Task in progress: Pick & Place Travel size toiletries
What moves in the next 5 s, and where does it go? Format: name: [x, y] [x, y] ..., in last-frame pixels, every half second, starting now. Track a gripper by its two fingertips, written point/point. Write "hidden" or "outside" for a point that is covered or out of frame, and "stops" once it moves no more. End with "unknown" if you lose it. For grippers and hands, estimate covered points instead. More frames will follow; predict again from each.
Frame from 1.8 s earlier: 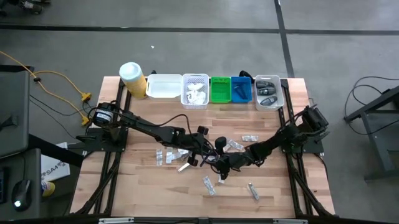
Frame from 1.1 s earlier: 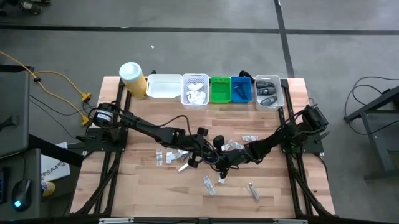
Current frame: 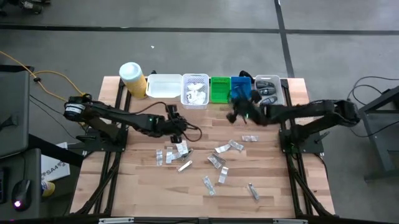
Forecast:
small dark toiletry item: [244, 119] [243, 111] [242, 102] [241, 94] stops
robot's left gripper: [184, 117]/[185, 122] [178, 116]/[179, 121] [176, 117]/[177, 123] [173, 116]/[175, 121] [171, 113]/[172, 118] [170, 117]/[171, 122] stops
robot's right gripper: [232, 100]/[232, 99] [237, 87]/[238, 87] [238, 87]/[243, 85] [241, 105]/[246, 103] [243, 124]/[248, 122] [232, 138]/[234, 134] [225, 158]/[226, 153] [222, 163]/[224, 155] [221, 163]/[223, 156] [223, 161]/[225, 155] [224, 159]/[225, 157]

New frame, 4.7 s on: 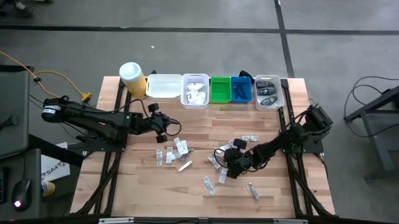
silver nail clipper: [219, 159] [219, 159] [219, 159] [219, 159] [219, 159] [218, 159] [212, 151] [202, 138] [192, 127] [186, 125] [185, 125]
robot's left gripper: [169, 117]/[171, 122] [170, 118]/[171, 123] [170, 118]/[172, 123] [170, 118]/[172, 123] [170, 118]/[171, 123] [170, 118]/[171, 123] [180, 122]/[181, 128] [186, 127]/[185, 136] [186, 122]/[186, 134] [186, 122]/[186, 134] [186, 125]/[186, 126]
robot's right gripper: [224, 160]/[225, 156] [224, 159]/[225, 157] [222, 164]/[224, 156] [221, 161]/[224, 154] [223, 160]/[224, 156] [222, 161]/[223, 159] [217, 147]/[217, 145] [200, 134]/[201, 132] [195, 130]/[195, 128] [187, 128]/[187, 126] [187, 128]/[187, 126]

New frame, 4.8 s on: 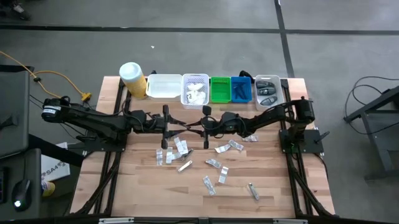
robot's left gripper: [186, 124]/[186, 130] [186, 124]/[186, 125] [175, 96]/[175, 96] [165, 86]/[165, 87] [162, 85]/[163, 87] [161, 84]/[164, 87] [168, 87]/[170, 91] [175, 103]/[176, 108] stops
robot's right gripper: [187, 128]/[187, 126] [187, 125]/[187, 120] [193, 122]/[198, 110] [195, 120]/[201, 109] [195, 122]/[201, 110] [207, 126]/[215, 115] [231, 161]/[237, 154] [245, 183]/[254, 179] [248, 191]/[258, 186] [250, 195]/[259, 190] [256, 193]/[258, 192]

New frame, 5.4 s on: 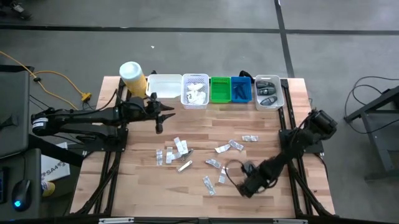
silver nail clipper: hidden [217, 150] [197, 130] [187, 121] [187, 121] [188, 114] [176, 93] hidden hidden hidden [173, 93]
robot's left gripper: [174, 109]/[175, 113] [178, 115]/[178, 120] [187, 115]/[186, 125] [190, 116]/[189, 126] [190, 119]/[190, 121] [189, 113]/[189, 114] [170, 84]/[172, 85] [165, 83]/[170, 87] [170, 92]/[174, 97] [179, 128]/[181, 133] [186, 153]/[186, 158]
robot's right gripper: [249, 184]/[250, 183] [218, 147]/[219, 146] [194, 126]/[194, 124] [187, 122]/[187, 121] [187, 123]/[187, 121] [193, 124]/[197, 113] [195, 123]/[201, 112] [195, 124]/[200, 113] [199, 135]/[204, 124] [202, 144]/[207, 132] [203, 149]/[207, 137]

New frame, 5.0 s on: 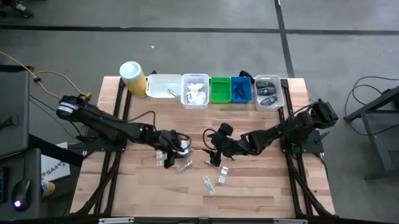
small white sachet: [184, 147] [184, 147] hidden hidden hidden hidden [182, 138] stops
robot's left gripper: [185, 151]/[185, 157] [188, 153]/[189, 158] [186, 151]/[187, 156] [189, 152]/[190, 157] [187, 150]/[189, 155] [186, 152]/[188, 157] [182, 151]/[183, 156] [182, 154]/[182, 155] [186, 152]/[186, 154] [175, 112]/[175, 113] [166, 89]/[167, 90]
robot's right gripper: [203, 149]/[207, 136] [203, 153]/[208, 140] [203, 153]/[208, 141] [203, 153]/[208, 141] [203, 153]/[208, 141] [203, 153]/[208, 141] [203, 153]/[208, 141] [204, 154]/[208, 142] [206, 162]/[210, 149] stops

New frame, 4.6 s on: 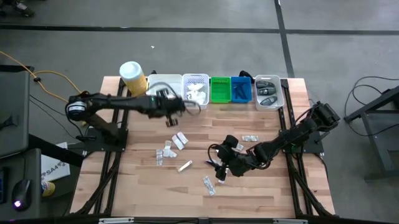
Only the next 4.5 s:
robot's left gripper: [172, 105]/[172, 106] [166, 87]/[166, 88] [164, 84]/[166, 89] [164, 84]/[167, 89] [175, 111]/[177, 118] [178, 144]/[178, 152] [186, 161]/[187, 169] [189, 161]/[190, 168] [185, 162]/[187, 169] [184, 166]/[184, 168]

